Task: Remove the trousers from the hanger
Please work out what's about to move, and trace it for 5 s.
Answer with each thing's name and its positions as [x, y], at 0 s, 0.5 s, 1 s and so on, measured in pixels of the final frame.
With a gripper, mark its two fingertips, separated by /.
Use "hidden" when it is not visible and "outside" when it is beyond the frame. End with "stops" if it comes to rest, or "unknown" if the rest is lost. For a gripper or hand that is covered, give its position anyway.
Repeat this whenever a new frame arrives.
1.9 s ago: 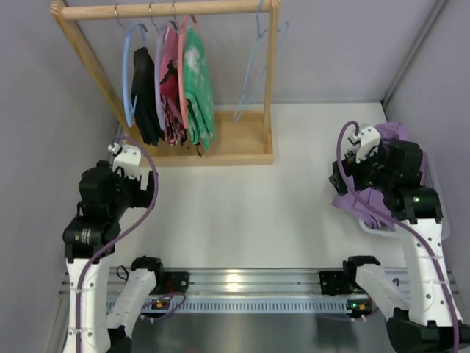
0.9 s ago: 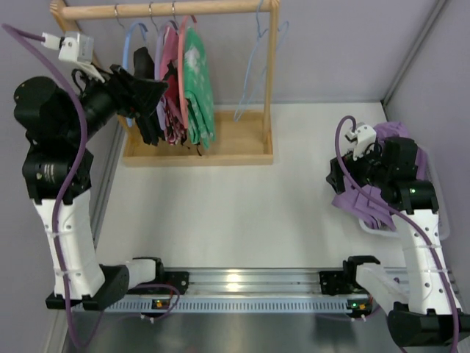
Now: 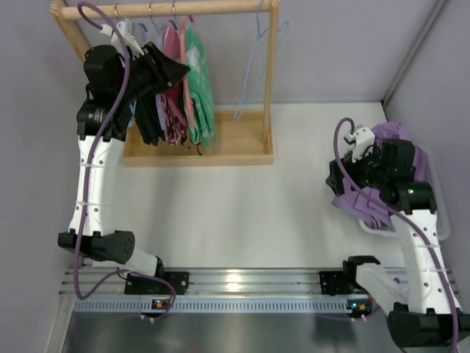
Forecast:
pink plastic hanger: [186, 65] [188, 65] [187, 65] [184, 64] [181, 63] [180, 62] [178, 59] [178, 62] [182, 61] [191, 54] [191, 55]
robot's left gripper: [176, 71]/[187, 69] [193, 79]/[201, 77] [206, 74]/[212, 70] [193, 73]/[202, 67] [183, 75]/[197, 70] [182, 77]/[195, 73] [172, 74]/[180, 69] [180, 74]/[182, 72] [193, 70]/[193, 69] [203, 56]/[203, 55] [204, 51]/[204, 50]
robot's right gripper: [327, 181]/[351, 169] [327, 183]/[351, 171] [327, 183]/[351, 172] [327, 186]/[351, 174] [326, 188]/[350, 176] [326, 188]/[349, 176] [325, 188]/[349, 176] [325, 189]/[348, 177] [324, 189]/[347, 177] [326, 180]/[351, 169] [326, 169]/[351, 155]

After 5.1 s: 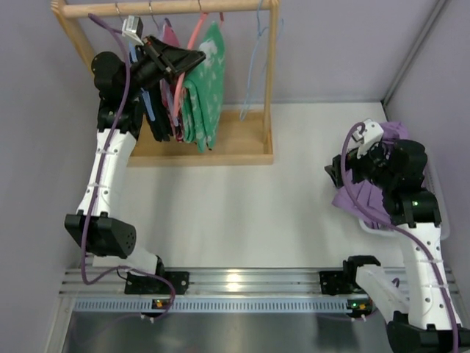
green and white trousers: [204, 90] [197, 106] [198, 134] [195, 135] [194, 135] [194, 131] [197, 129] [197, 132] [191, 130] [194, 127] [199, 128]
pink plastic hanger: [190, 57] [184, 85] [184, 108] [183, 110] [182, 113] [179, 110] [178, 110] [178, 112] [178, 110] [177, 105] [179, 112]
robot's left gripper: [202, 54]/[202, 53] [193, 91]/[193, 90] [194, 110]/[194, 110] [192, 112]/[192, 112] [192, 113]/[192, 112] [190, 109]/[189, 108] [190, 107]/[189, 106] [189, 106]/[189, 105] [191, 101]/[191, 100] [190, 99]/[190, 98] [191, 111]/[191, 110]
robot's right gripper: [326, 167]/[351, 152] [323, 147]/[348, 131] [264, 149]/[285, 122] [195, 180]/[217, 151] [180, 165]/[206, 143] [186, 142]/[210, 127] [198, 131]/[200, 129] [197, 133]/[199, 132] [185, 140]/[203, 127] [195, 126]/[196, 125] [205, 121]/[206, 120]

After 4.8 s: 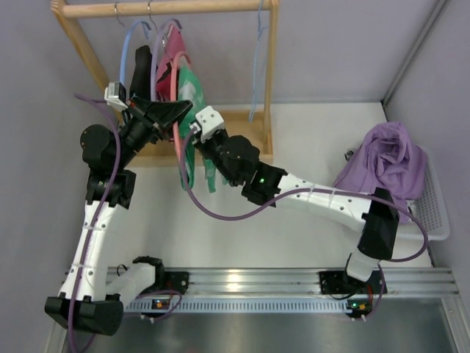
green and white trousers: [197, 126] [205, 132] [210, 119] [230, 77] [338, 47] [430, 137] [436, 202] [405, 189] [390, 175] stops
pink plastic hanger: [177, 105] [183, 124] [186, 134] [188, 142] [193, 150] [198, 153] [199, 154] [199, 152] [200, 136] [203, 105] [216, 79]
robot's left gripper: [190, 103]/[190, 102] [196, 127]/[196, 126] [198, 131]/[198, 130] [202, 140]/[202, 139] [207, 149]/[207, 148] [212, 154]/[213, 153] [212, 154]/[213, 154] [213, 156]/[213, 156] [214, 142]/[214, 142] [216, 110]/[217, 110] [228, 79]/[228, 78]
robot's right gripper: [198, 125]/[199, 125] [213, 119]/[215, 117] [218, 103]/[219, 102] [238, 53]/[240, 52] [380, 0]/[382, 0] outside outside [434, 150]/[435, 150] [399, 142]/[414, 145] [395, 130]/[430, 135] [390, 130]/[426, 133]

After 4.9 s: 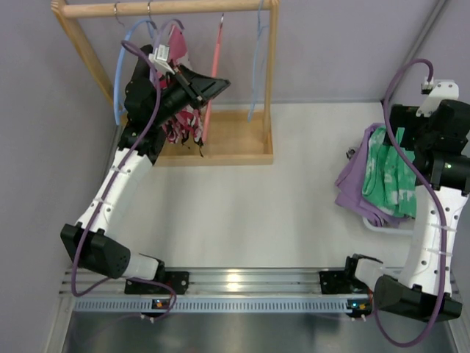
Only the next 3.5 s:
pink plastic hanger: [214, 81] [229, 69] [233, 64] [242, 63] [239, 59] [228, 60] [220, 64] [216, 65]
robot's left gripper: [227, 83]/[227, 82] [243, 71]/[243, 71] [248, 62]/[249, 62] [248, 71]/[252, 69] [227, 87]/[239, 85] [190, 109]/[213, 115] [193, 137]/[215, 148] [174, 177]/[197, 190]
robot's right gripper: [391, 130]/[428, 134] [382, 129]/[417, 132] [380, 128]/[416, 131] [380, 128]/[415, 131] [377, 133]/[413, 135] [371, 137]/[406, 137] [362, 142]/[394, 140] [344, 163]/[370, 158]

